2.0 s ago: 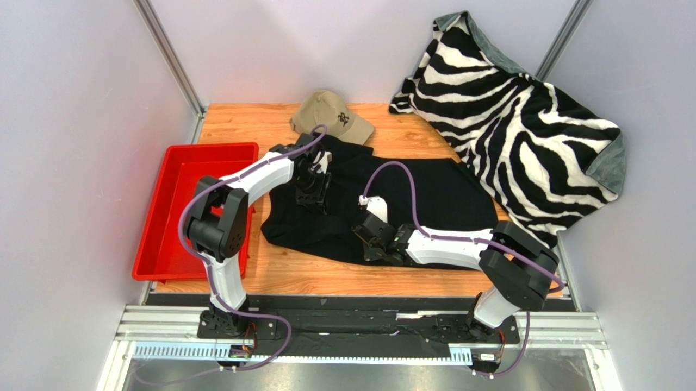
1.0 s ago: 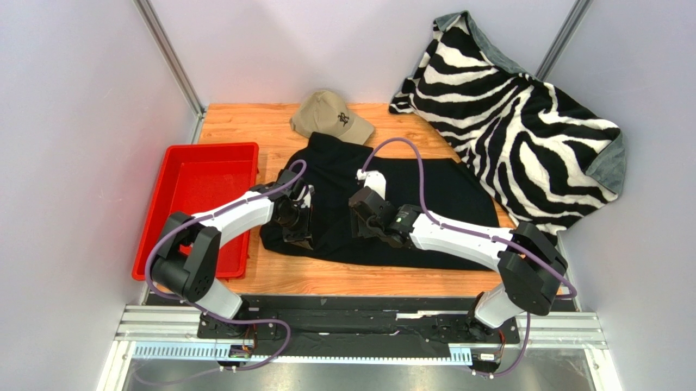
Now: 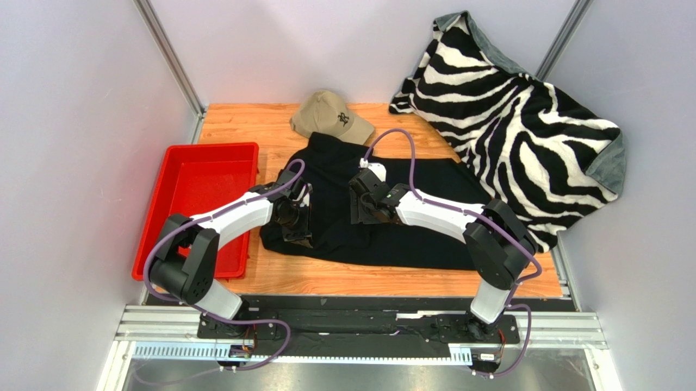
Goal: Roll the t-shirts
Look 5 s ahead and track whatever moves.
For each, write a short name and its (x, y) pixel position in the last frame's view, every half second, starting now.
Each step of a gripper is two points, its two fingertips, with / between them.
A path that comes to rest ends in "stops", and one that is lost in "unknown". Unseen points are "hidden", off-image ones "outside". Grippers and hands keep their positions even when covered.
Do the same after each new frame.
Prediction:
robot's left gripper: (312, 246)/(312, 246) (312, 246)/(312, 246) (315, 233)/(315, 233) (316, 217)/(323, 216) (327, 232)/(338, 233) (331, 232)/(331, 232) (324, 209)/(324, 209) (315, 225)/(315, 225) (314, 226)/(321, 226) (314, 229)/(327, 231) (323, 229)/(336, 231)
robot's right gripper: (355, 218)/(372, 217) (366, 224)/(366, 224) (362, 251)/(362, 251) (363, 261)/(363, 261) (362, 260)/(362, 260) (361, 249)/(361, 249) (363, 199)/(363, 199) (360, 206)/(360, 206) (366, 261)/(366, 261) (362, 261)/(362, 261) (361, 260)/(361, 260)

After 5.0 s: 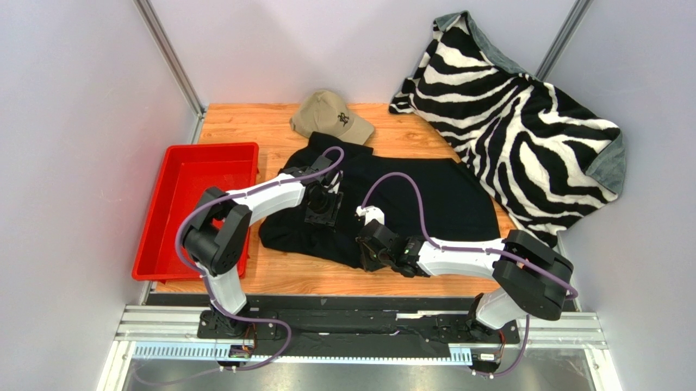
robot's left gripper: (323, 228)/(335, 230) (332, 227)/(332, 227) (327, 216)/(327, 216) (328, 171)/(328, 171) (334, 160)/(334, 160) (320, 156)/(320, 156) (311, 158)/(311, 158) (302, 165)/(306, 165) (274, 203)/(280, 200) (277, 219)/(285, 216) (283, 223)/(289, 222)
robot's right gripper: (361, 260)/(361, 260) (361, 260)/(361, 260) (362, 250)/(362, 250) (368, 194)/(368, 194) (378, 183)/(378, 183) (369, 176)/(369, 176) (365, 171)/(365, 171) (358, 171)/(360, 171) (364, 180)/(380, 180) (403, 218)/(420, 222) (412, 225)/(429, 230)

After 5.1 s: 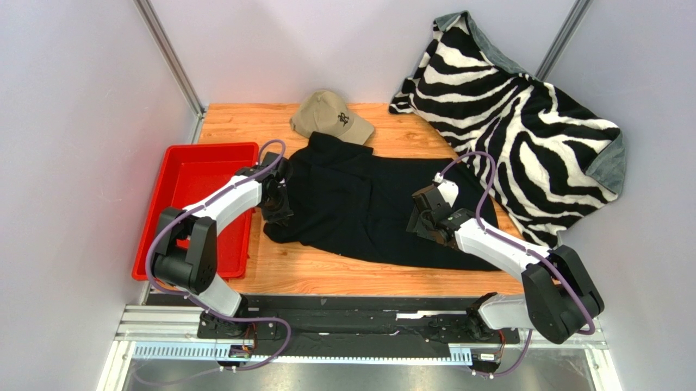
black t-shirt: (380, 204) (380, 205) (380, 205) (380, 205) (378, 209) (379, 218) (380, 223) (381, 223) (381, 223) (381, 223) (369, 216)
robot's left gripper: (284, 225)/(285, 225) (272, 214)/(272, 214) (269, 210)/(274, 209) (310, 219)/(310, 219) (305, 228)/(305, 228) (278, 251)/(278, 251) (290, 172)/(298, 168) (318, 144)/(329, 142) (308, 142)/(322, 142) (319, 151)/(320, 150) (296, 146)/(296, 146)
robot's right gripper: (413, 225)/(429, 231) (420, 233)/(436, 239) (424, 233)/(440, 239) (417, 224)/(434, 229) (425, 226)/(440, 236) (428, 238)/(442, 250) (426, 210)/(443, 220) (443, 182)/(458, 192) (431, 183)/(445, 192) stops

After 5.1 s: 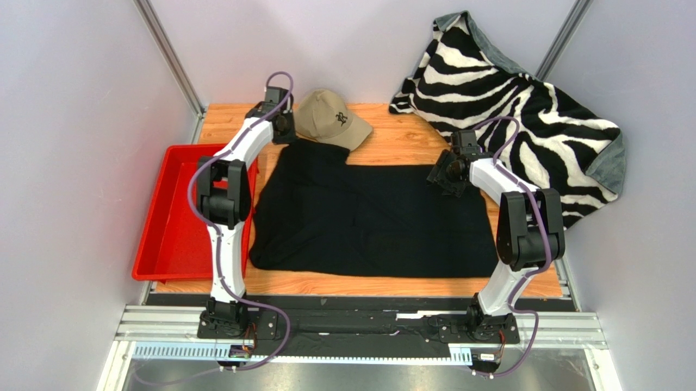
black t-shirt: (368, 215) (364, 211) (364, 211) (364, 211) (364, 211) (364, 211) (364, 211) (364, 212) (367, 217) (368, 227) (369, 229)
robot's left gripper: (290, 142)/(290, 142) (279, 148)/(279, 148) (282, 147)/(282, 147) (282, 146)/(282, 146) (283, 146)/(283, 146) (283, 146)/(283, 146) (280, 138)/(280, 138) (276, 149)/(276, 149) (271, 169)/(271, 169) (269, 195)/(269, 195) (269, 211)/(269, 211)
robot's right gripper: (429, 183)/(443, 192) (444, 162)/(457, 170) (451, 155)/(459, 162) (453, 153)/(460, 162) (456, 155)/(457, 159) (455, 160)/(455, 160) (455, 168)/(455, 168) (460, 166)/(460, 166) (468, 183)/(468, 183) (475, 205)/(475, 205) (476, 217)/(476, 217)

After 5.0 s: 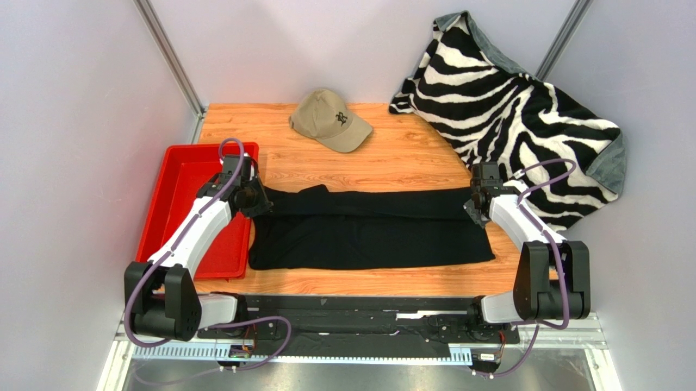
robot's left gripper: (269, 210)/(269, 210) (270, 221)/(270, 221) (276, 187)/(286, 185) (278, 209)/(285, 207) (282, 222)/(282, 222) (283, 220)/(283, 220) (276, 201)/(280, 199) (278, 215)/(283, 213) (277, 234)/(281, 232) (276, 244)/(276, 244) (270, 235)/(275, 232)
robot's right gripper: (476, 216)/(476, 216) (474, 219)/(474, 219) (443, 193)/(454, 202) (337, 161)/(352, 165) (317, 177)/(332, 180) (312, 191)/(317, 191) (320, 206)/(320, 206) (326, 235)/(326, 235) (328, 230)/(336, 227) (331, 235)/(338, 233) (349, 219)/(360, 217)

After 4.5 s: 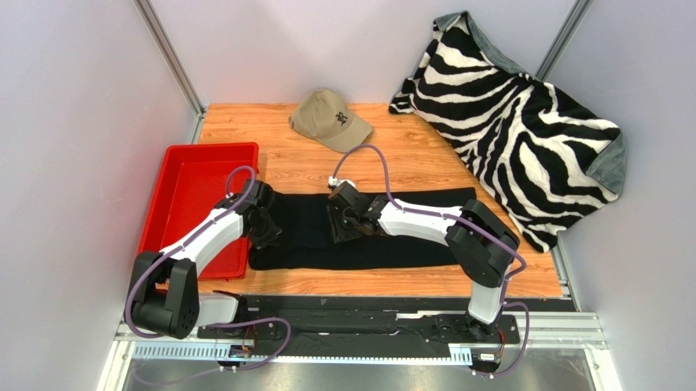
black t-shirt: (369, 229) (369, 229) (369, 229) (370, 228) (369, 220) (359, 208) stops
robot's left gripper: (275, 244)/(275, 244) (270, 232)/(275, 229) (281, 232)/(285, 229) (295, 209)/(299, 206) (307, 171)/(312, 169) (290, 161)/(294, 158) (290, 150)/(298, 145) (356, 205)/(363, 205) (397, 267)/(406, 271) (421, 283)/(433, 291) (422, 285)/(434, 294)
robot's right gripper: (333, 237)/(341, 235) (353, 213)/(365, 212) (423, 206)/(437, 211) (433, 231)/(446, 241) (413, 239)/(425, 252) (411, 215)/(424, 227) (439, 223)/(452, 234) (463, 225)/(475, 236) (457, 225)/(468, 234) (457, 226)/(462, 230) (454, 222)/(462, 228)

